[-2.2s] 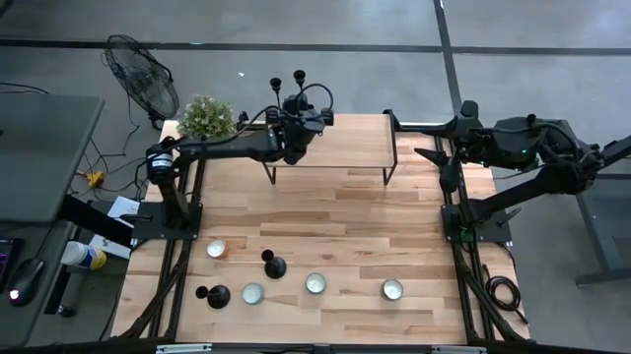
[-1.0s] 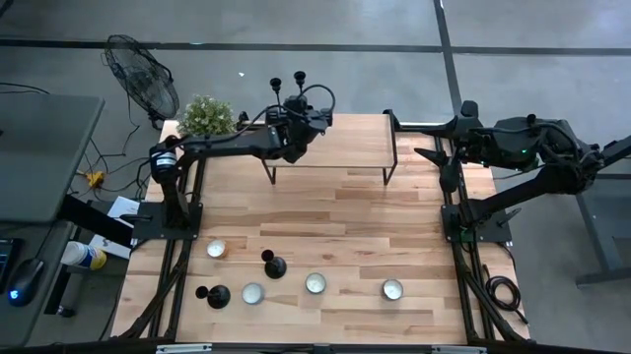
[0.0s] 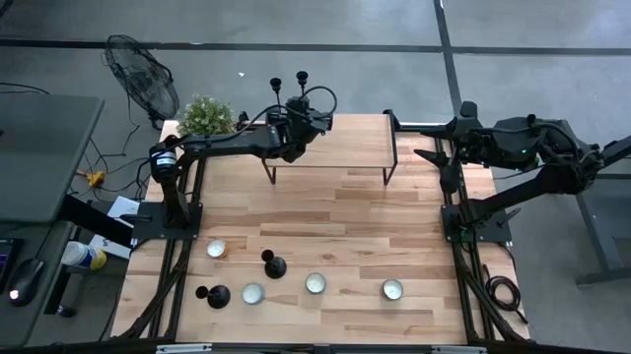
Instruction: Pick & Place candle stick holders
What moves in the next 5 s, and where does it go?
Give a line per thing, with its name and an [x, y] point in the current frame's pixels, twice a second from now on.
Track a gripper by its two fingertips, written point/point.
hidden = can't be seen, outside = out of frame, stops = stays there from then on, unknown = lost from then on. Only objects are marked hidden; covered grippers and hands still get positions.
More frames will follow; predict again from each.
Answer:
robot's left gripper: [303, 100]/[305, 100] [300, 100]/[307, 101] [296, 101]/[306, 103] [293, 112]/[304, 115] [284, 133]/[295, 140] [275, 169]/[282, 179] [241, 215]/[244, 227] [206, 261]/[206, 273] [192, 286]/[198, 296] [189, 288]/[197, 296] [190, 291]/[200, 297]
robot's right gripper: [413, 150]/[419, 134] [413, 151]/[419, 134] [413, 151]/[419, 134] [413, 150]/[419, 134] [412, 152]/[418, 136] [412, 152]/[418, 136] [410, 153]/[415, 137] [406, 157]/[411, 141] [406, 165]/[409, 148] stops

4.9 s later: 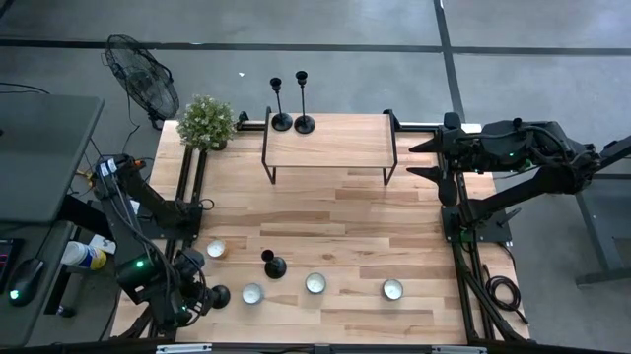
short black candlestick holder: [214, 296] [214, 296] [214, 296] [214, 296] [214, 296] [214, 296] [211, 292] [217, 279] [231, 257] [245, 227] [257, 194]
robot's left gripper: [189, 291]/[199, 297] [195, 287]/[206, 291] [189, 289]/[201, 294] [191, 290]/[201, 295] [194, 293]/[201, 296] [196, 293]/[199, 295] [196, 293]/[196, 293] [203, 286]/[203, 286] [225, 268]/[225, 268] [239, 228]/[239, 228] [244, 196]/[244, 196]

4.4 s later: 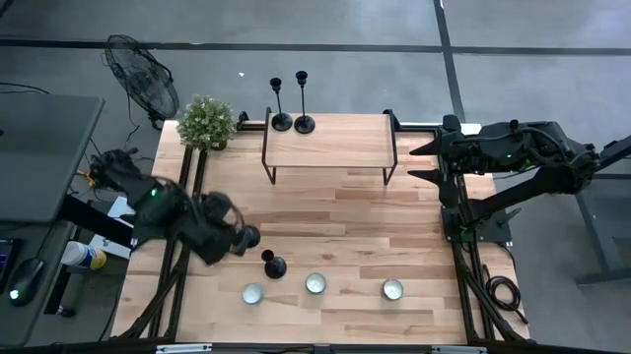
short black candlestick holder: [243, 234] [255, 201] [267, 167] [274, 148] [279, 134] stops
robot's left gripper: [236, 237]/[236, 237] [243, 203]/[243, 203] [250, 164]/[250, 164] [271, 134]/[271, 134] [268, 126]/[268, 126] [267, 122]/[267, 122] [267, 121]/[267, 121] [268, 122]/[268, 122] [265, 121]/[268, 121] [263, 118]/[270, 119] [261, 106]/[268, 106]

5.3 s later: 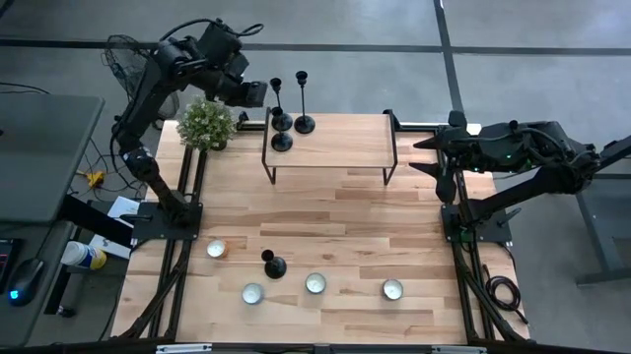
short black candlestick holder: [274, 265] [274, 265] [274, 265] [274, 265] [274, 265] [274, 265] [274, 265] [274, 265] [275, 264] [281, 260] [299, 227]
robot's left gripper: [257, 105]/[263, 105] [252, 142]/[258, 146] [233, 209]/[238, 215] [245, 257]/[247, 265] [256, 260]/[258, 267] [260, 260]/[262, 267] [265, 257]/[268, 271] [275, 256]/[278, 268] [276, 262]/[277, 264] [281, 255]/[281, 255] [301, 221]/[301, 221]

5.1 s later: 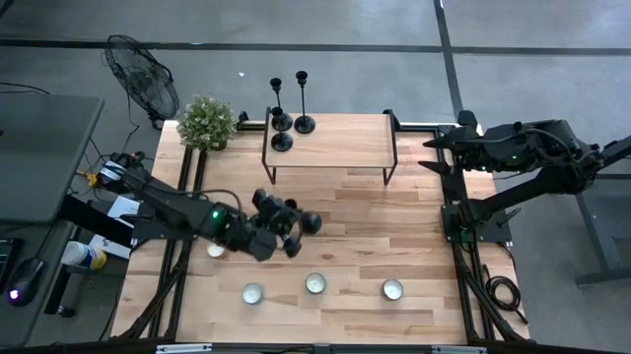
short black candlestick holder: [304, 217] [308, 174] [308, 149] [305, 137] [307, 133] stops
robot's left gripper: [304, 209]/[304, 209] [309, 164]/[310, 164] [306, 143]/[307, 143] [301, 132]/[301, 132] [315, 120]/[316, 121] [326, 124]/[327, 124] [312, 120]/[313, 121] [308, 120]/[309, 121] stops

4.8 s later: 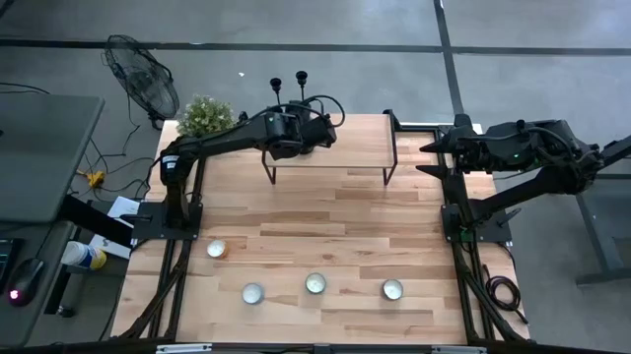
robot's left gripper: [304, 121]/[305, 121] [304, 120]/[304, 120] [304, 121]/[305, 121] [306, 121]/[306, 121] [305, 121]/[307, 122] [302, 120]/[310, 123] [300, 121]/[313, 126] [301, 124]/[315, 130] [295, 128]/[309, 134] [290, 150]/[304, 159] [278, 195]/[291, 204]

